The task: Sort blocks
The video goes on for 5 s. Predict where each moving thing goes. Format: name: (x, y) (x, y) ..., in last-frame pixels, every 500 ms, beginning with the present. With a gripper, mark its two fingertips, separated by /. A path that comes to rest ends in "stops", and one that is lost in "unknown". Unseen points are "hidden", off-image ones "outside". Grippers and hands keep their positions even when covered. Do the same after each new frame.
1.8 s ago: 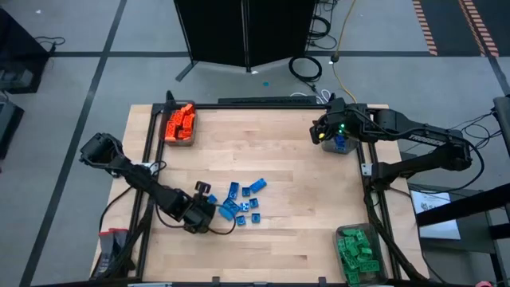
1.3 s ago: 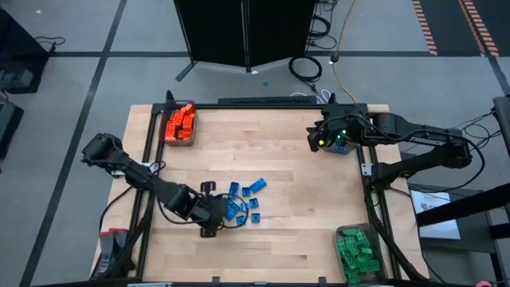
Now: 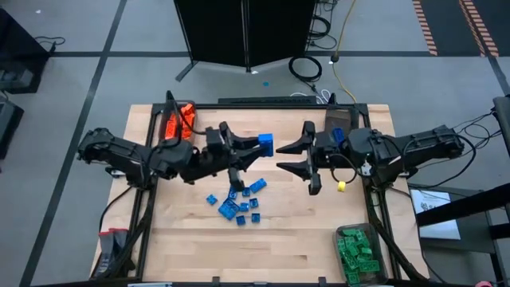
wide blue block: (265, 144) (267, 143) (267, 142) (277, 137) (301, 125) (325, 114) (339, 108) hidden hidden (329, 140) (329, 140)
robot's left gripper: (265, 140)/(267, 145) (267, 138)/(268, 143) (267, 136)/(269, 141) (268, 136)/(269, 142) (268, 137)/(270, 142) (258, 129)/(266, 147) (237, 123)/(249, 137) (236, 127)/(248, 140) (235, 129)/(247, 142) (231, 143)/(242, 157) (245, 171)/(256, 184)
robot's right gripper: (277, 164)/(277, 152) (275, 159)/(275, 141) (272, 156)/(272, 139) (267, 155)/(266, 139) (267, 150)/(267, 145) (279, 125)/(281, 120) (346, 122)/(350, 122) (338, 136)/(342, 136) (342, 136)/(346, 136) (333, 132)/(344, 132) (318, 117)/(329, 114)

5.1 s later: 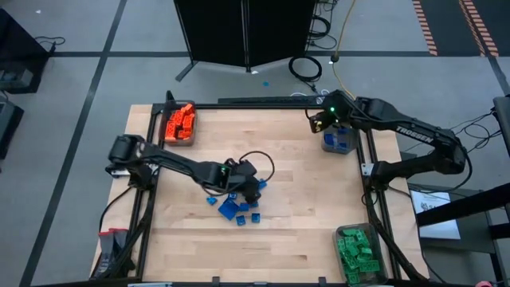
long blue block: (257, 186) hidden hidden (266, 171) (270, 154) (272, 144) (273, 148) (274, 150) (275, 151) (276, 151) hidden
robot's left gripper: (248, 173)/(258, 185) (249, 178)/(258, 190) (250, 183)/(253, 188) (257, 179)/(260, 185) (265, 154)/(269, 160) (273, 149)/(276, 157) (273, 150)/(276, 159) (274, 151)/(276, 160) (275, 153)/(276, 161) (275, 154)/(277, 163) (261, 142)/(271, 160)
robot's right gripper: (317, 118)/(327, 114) (315, 122)/(325, 118) (315, 123)/(325, 118) (310, 129)/(320, 124) (317, 124)/(320, 113) (299, 155)/(296, 139) (287, 156)/(285, 133) (277, 156)/(276, 132) (264, 161)/(262, 140) (266, 154)/(265, 145) (289, 121)/(292, 112)

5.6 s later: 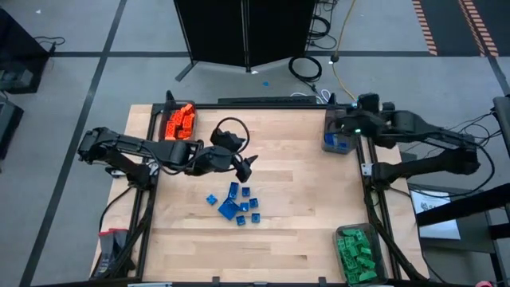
long blue block: (233, 191) (233, 191) (233, 191) (233, 191) (233, 191) hidden (241, 192) (250, 177) (264, 160) (272, 159) (276, 163)
robot's left gripper: (246, 140)/(258, 156) (241, 143)/(253, 159) (240, 143)/(252, 159) (226, 165)/(238, 179) (223, 176)/(237, 183) (226, 187)/(241, 193) (228, 195)/(235, 198) (243, 188)/(248, 191) (266, 154)/(269, 161) (276, 162)/(276, 170) (278, 164)/(278, 172)
robot's right gripper: (346, 104)/(353, 103) (334, 125)/(340, 126) (335, 127)/(346, 129) (320, 121)/(334, 122) (315, 101)/(328, 100) (314, 108)/(327, 105) (315, 108)/(327, 105) (304, 107)/(313, 101) (306, 137)/(306, 122) (291, 159)/(285, 140) (280, 168)/(274, 146)

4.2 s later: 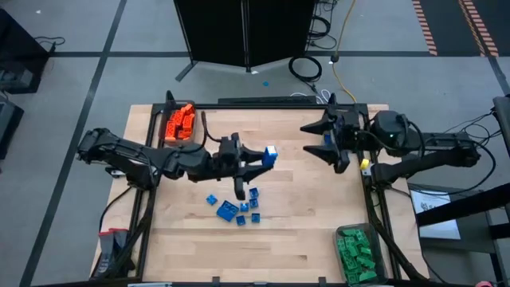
long blue block: (269, 156) (273, 160) (277, 164) (277, 165) (279, 160) (284, 145) hidden hidden hidden (341, 137) (341, 137)
robot's left gripper: (271, 156)/(273, 164) (276, 162)/(276, 171) (281, 167)/(282, 175) (280, 165)/(280, 173) (280, 164)/(280, 173) (262, 149)/(271, 166) (243, 148)/(254, 162) (233, 152)/(244, 165) (230, 155)/(240, 169) (226, 200)/(226, 218) (229, 213)/(228, 230)
robot's right gripper: (304, 146)/(301, 129) (285, 165)/(279, 144) (276, 171)/(268, 147) (273, 175)/(266, 152) (271, 168)/(268, 159) (283, 138)/(284, 129) (342, 122)/(348, 120) (336, 130)/(342, 130) (329, 131)/(347, 132) (306, 115)/(319, 110) (304, 114)/(317, 107)

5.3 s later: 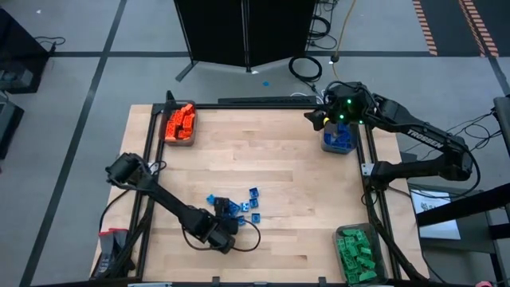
long blue block: hidden hidden hidden hidden hidden (240, 175) (243, 159) (248, 149) (251, 152) stops
long blue block: (232, 206) (234, 198) stops
robot's left gripper: (230, 213)/(228, 229) (228, 200)/(228, 217) (224, 196)/(224, 212) (223, 195)/(224, 211) (223, 201)/(223, 208) (231, 194)/(233, 201) (244, 144)/(248, 152) (256, 153)/(258, 161) stops
robot's right gripper: (304, 114)/(316, 108) (304, 114)/(316, 108) (304, 115)/(317, 108) (304, 115)/(316, 108) (304, 116)/(316, 109) (300, 114)/(309, 104) (306, 125)/(304, 107) (275, 142)/(272, 122) (256, 164)/(248, 142) (251, 163)/(246, 148) (249, 159)/(247, 151)

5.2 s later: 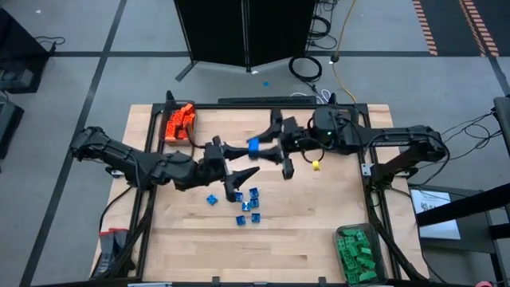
long blue block: (253, 148) hidden hidden hidden (334, 139) stops
robot's left gripper: (254, 149)/(260, 166) (236, 149)/(248, 159) (227, 153)/(239, 163) (226, 154)/(238, 164) (223, 154)/(235, 165) (225, 189)/(228, 205) (234, 188)/(233, 203) (230, 186)/(227, 201) (229, 190)/(227, 201) (232, 189)/(230, 199) (234, 189)/(233, 195)
robot's right gripper: (249, 152)/(247, 144) (318, 107)/(325, 103) (324, 133)/(329, 132) (332, 127)/(338, 127) (329, 127)/(346, 128) (313, 121)/(326, 120) (315, 118)/(328, 117) (314, 121)/(326, 118) (314, 121)/(327, 118) (314, 121)/(326, 118) (312, 124)/(323, 121)

